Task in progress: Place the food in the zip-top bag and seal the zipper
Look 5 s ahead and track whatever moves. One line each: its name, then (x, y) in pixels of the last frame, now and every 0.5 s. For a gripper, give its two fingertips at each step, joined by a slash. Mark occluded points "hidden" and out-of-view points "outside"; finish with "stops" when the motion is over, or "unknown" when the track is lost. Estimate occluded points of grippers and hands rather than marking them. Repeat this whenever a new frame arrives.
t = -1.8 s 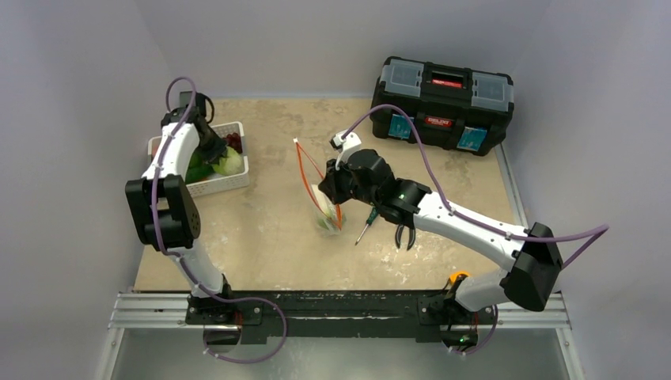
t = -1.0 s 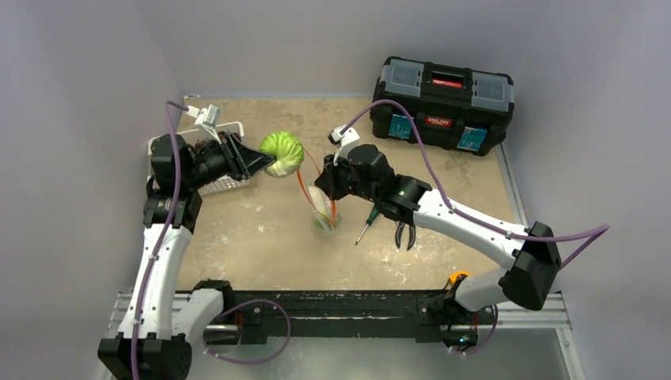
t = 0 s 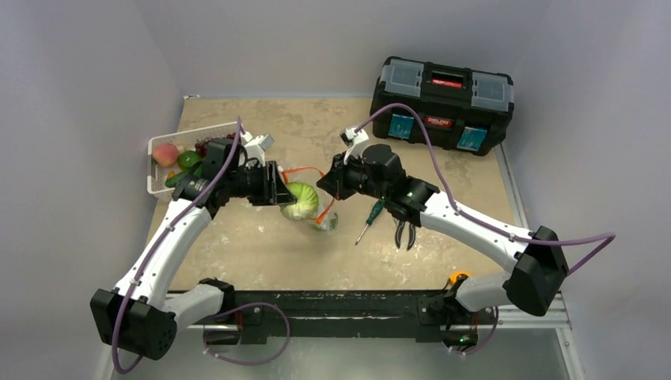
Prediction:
green cabbage: (299, 200) (293, 198) (289, 187) (289, 186) (292, 189) (293, 196) (297, 204) (303, 207) (307, 205) (314, 201) (334, 196)
clear zip-top bag with orange zipper: (311, 199) (308, 200) (299, 195) (299, 200) (304, 209) (301, 210) (297, 207) (297, 203) (300, 198) (311, 189) (323, 180)
white radish with green leaves: (320, 216) (323, 212) (313, 213) (309, 220) (310, 228) (304, 229) (300, 223) (300, 218) (303, 217) (305, 213) (324, 188)
robot's left gripper: (287, 199)/(295, 199) (284, 194)/(292, 192) (276, 191)/(281, 184) (278, 187)/(284, 180) (281, 197)/(289, 192) (278, 199)/(288, 200) (262, 188)/(287, 196) (240, 194)/(266, 195) (284, 216)/(294, 212) (297, 189)/(298, 189) (298, 181)/(299, 180)
robot's right gripper: (317, 183)/(318, 183) (303, 190)/(304, 189) (301, 188)/(303, 187) (301, 189)/(302, 188) (294, 184)/(295, 183) (283, 182)/(284, 181) (286, 181)/(288, 180) (297, 183)/(298, 183) (300, 181)/(301, 180) (321, 167)/(322, 166) (334, 162)/(335, 162)

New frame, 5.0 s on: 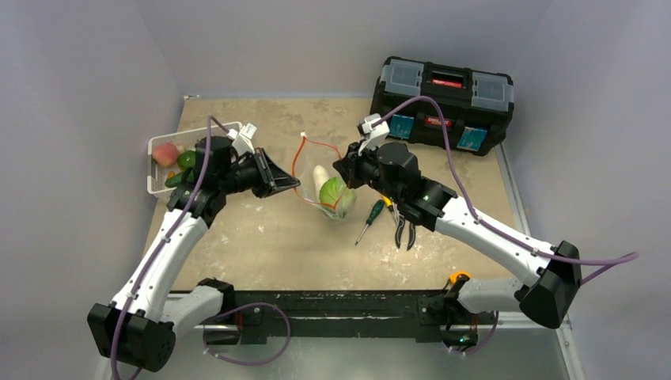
green cabbage: (335, 195) (333, 197) (334, 204) (334, 207) (335, 207) (335, 207) (335, 208) (335, 209) (334, 210) (330, 211) (328, 213)
bunch of red grapes: (218, 146) (218, 146) (218, 146) (218, 146) (220, 146) (221, 145) (224, 144) (230, 141) (257, 145) (287, 161) (293, 167)
clear zip-top bag with orange zipper: (324, 180) (324, 188) (323, 191) (323, 192) (324, 190) (324, 191) (325, 193) (325, 194) (322, 194) (318, 197) (316, 201)
white radish with green leaves: (326, 186) (323, 196) (321, 196) (321, 194) (322, 193) (322, 194) (321, 197) (321, 198) (320, 199) (315, 204) (311, 210)
robot's left gripper: (298, 182)/(299, 181) (265, 180)/(283, 176) (220, 180)/(249, 163) (215, 159)/(221, 128) (223, 160)/(220, 131) (226, 162)/(221, 140) (223, 148)/(223, 147) (217, 145)/(217, 144) (252, 152)/(253, 152) (281, 174)/(282, 175) (287, 162)/(288, 163)
robot's right gripper: (334, 163)/(335, 162) (333, 166)/(334, 165) (330, 170)/(331, 170) (328, 172)/(329, 171) (330, 169)/(332, 169) (330, 170)/(331, 169) (331, 170)/(332, 170) (331, 170)/(333, 170) (325, 173)/(326, 173) (308, 176)/(309, 175) (308, 172)/(309, 171)

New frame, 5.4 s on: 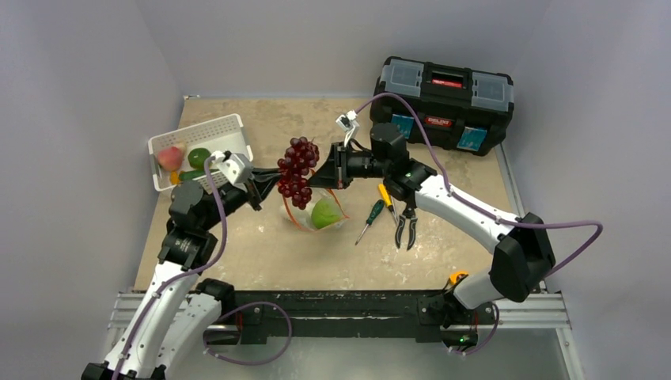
green cabbage: (326, 214) (322, 214) (324, 207) (330, 200) (339, 196) (331, 195) (329, 195) (329, 195) (329, 197) (330, 200) (336, 199)
bunch of red grapes: (298, 171) (298, 175) (299, 178) (302, 183) (310, 191) (313, 194) (316, 195) (316, 196) (316, 194) (316, 185) (318, 192)
clear zip-top bag with orange zipper: (315, 205) (312, 204) (315, 196) (319, 190) (322, 188) (318, 189) (319, 190) (319, 191) (320, 189) stops
white radish with green leaves: (307, 215) (300, 219) (310, 214) (319, 209) (320, 205) (306, 199) (305, 197) (304, 198) (309, 200) (320, 204) (323, 198)
robot's left gripper: (281, 170)/(282, 172) (280, 174)/(281, 175) (286, 182)/(287, 184) (286, 186)/(287, 188) (276, 169)/(290, 183) (282, 192)/(288, 193) (293, 215)/(301, 212) (303, 217)/(308, 215) (305, 211)/(305, 211) (306, 194)/(306, 194) (309, 202)/(310, 201)
robot's right gripper: (306, 183)/(307, 183) (312, 171)/(313, 171) (312, 165)/(312, 165) (314, 160)/(314, 161) (314, 160)/(314, 160) (314, 159)/(314, 159) (315, 162)/(315, 163) (315, 162)/(315, 162) (317, 163)/(317, 164) (331, 141)/(332, 141) (321, 162)/(322, 162)

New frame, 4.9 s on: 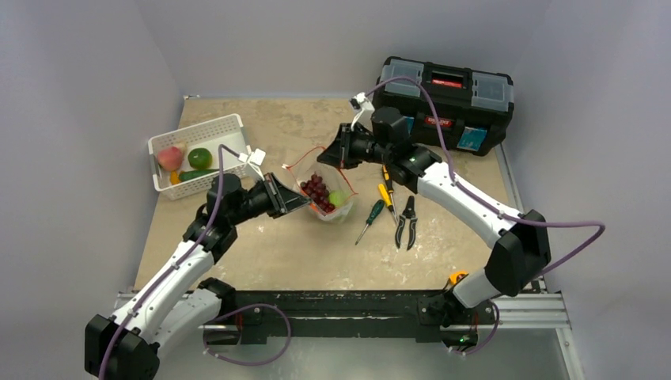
green cabbage: (334, 199) (342, 198) (333, 211) (341, 213) (350, 211) stops
bunch of red grapes: (318, 193) (319, 187) (313, 193) (318, 196) (323, 197) (323, 199) (325, 203) stops
green cucumber: (201, 174) (201, 174) (201, 174) hidden hidden hidden (201, 174) (201, 174) (201, 174) (209, 183) (218, 178)
clear zip-top bag with orange zipper: (323, 188) (324, 185) (320, 189) (324, 193) (328, 195) (329, 196) (334, 199) stops
white radish with green leaves: (325, 203) (319, 186) (316, 201) (320, 199) (325, 192) (324, 194) (323, 199) stops
white plastic basket: (200, 155) (200, 155) (200, 155) (200, 155) (200, 155) (200, 155) (200, 155) (200, 155) (202, 156) (203, 167) (204, 169)
orange vegetable: (187, 176) (187, 176) (187, 176) hidden hidden hidden hidden hidden hidden hidden (195, 192)
robot's left gripper: (310, 199)/(310, 198) (305, 197)/(305, 197) (298, 191)/(299, 191) (290, 191)/(296, 188) (244, 181)/(269, 176) (207, 175)/(240, 163) (193, 160)/(213, 133) (192, 164)/(207, 138) (194, 179)/(207, 156) (203, 196)/(214, 175) (208, 188)/(214, 176)
robot's right gripper: (319, 157)/(320, 157) (326, 154)/(327, 154) (326, 161)/(328, 160) (329, 165)/(330, 165) (328, 165)/(329, 165) (329, 167)/(330, 167) (331, 166)/(332, 166) (332, 169)/(333, 169) (330, 170)/(332, 169) stops

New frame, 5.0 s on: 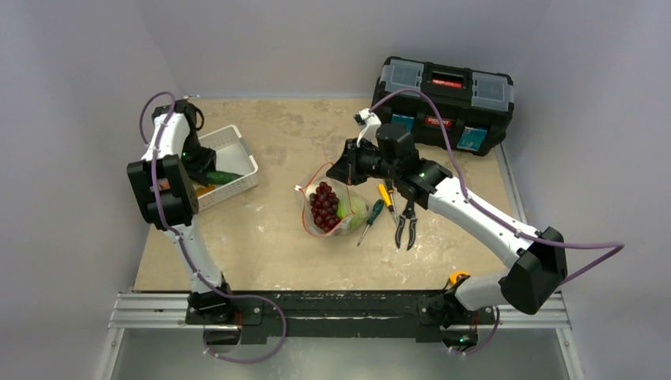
green cabbage: (351, 211) (350, 211) (344, 207) (342, 204) (333, 203) (330, 201) (320, 205) (311, 210) (311, 201) (306, 202) (304, 203)
bunch of red grapes: (325, 207) (323, 206) (316, 201) (314, 199) (308, 201) (305, 200) (294, 210) (285, 219) (290, 218) stops
green cucumber: (219, 177) (223, 158) (263, 126) (281, 145) (284, 181) (290, 185) (281, 188) (274, 194) (282, 202) (291, 208) (291, 212)
clear zip-top bag with orange zipper: (334, 202) (331, 200) (326, 197) (324, 196) (318, 196) (314, 195) (303, 202) (294, 210) (297, 209) (294, 210) (291, 210)
white radish with green leaves: (323, 200) (321, 199) (317, 196) (316, 195) (317, 197) (316, 200) (305, 208) (295, 215) (295, 214) (287, 217) (283, 217)
robot's left gripper: (206, 185)/(213, 174) (205, 161)/(213, 149) (253, 110)/(261, 103) (278, 133)/(284, 134) (278, 171)/(284, 176) (285, 173)/(294, 176) (273, 174)/(285, 175) (265, 186)/(278, 187) (276, 193)/(288, 194) (284, 199)/(294, 199) (283, 203)/(293, 203)
robot's right gripper: (328, 172)/(329, 172) (325, 171)/(326, 171) (320, 166)/(321, 165) (317, 164)/(319, 163) (310, 164)/(311, 163) (306, 162)/(307, 162) (292, 168)/(293, 168) (276, 177)/(277, 177) (273, 169)/(274, 170) stops

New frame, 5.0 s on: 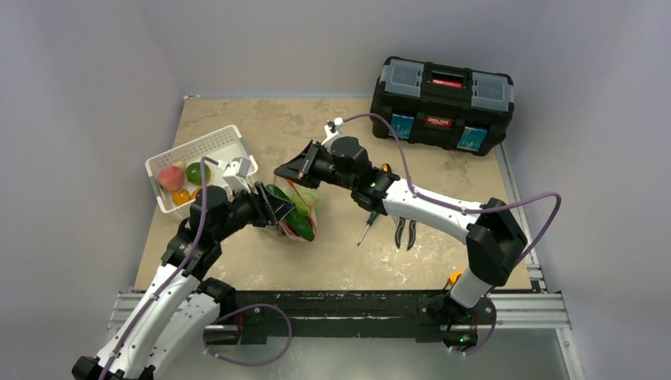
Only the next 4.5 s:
green cabbage: (304, 203) (305, 204) (305, 205) (309, 204) (310, 216) (310, 216) (310, 216) (310, 217) (305, 219) (315, 219)
green cucumber: (290, 212) (283, 210) (278, 208) (282, 209) (283, 207) (290, 208) (293, 208) (294, 206) (299, 202) (309, 204)
clear zip-top bag with orange zipper: (290, 210) (290, 209) (289, 207) (293, 207) (294, 209) (294, 208) (295, 208) (296, 206) (295, 203) (304, 205)
white radish with green leaves: (283, 217) (283, 214) (283, 211) (287, 212) (292, 223) (295, 224) (296, 225) (296, 224) (294, 222) (300, 216)
robot's left gripper: (283, 203)/(293, 203) (269, 209)/(287, 208) (259, 217)/(269, 216) (272, 219)/(278, 219) (276, 217)/(276, 217) (279, 219)/(280, 219) (282, 216)/(283, 216) (281, 216)/(282, 216) (278, 207)/(278, 207) (284, 192)/(285, 192)
robot's right gripper: (276, 170)/(277, 170) (276, 167)/(277, 167) (276, 167)/(277, 168) (278, 169)/(279, 170) (282, 172)/(287, 171) (305, 177)/(331, 164) (298, 189)/(314, 178) (298, 191)/(323, 172) (314, 187)/(317, 185) (329, 175)/(331, 174)

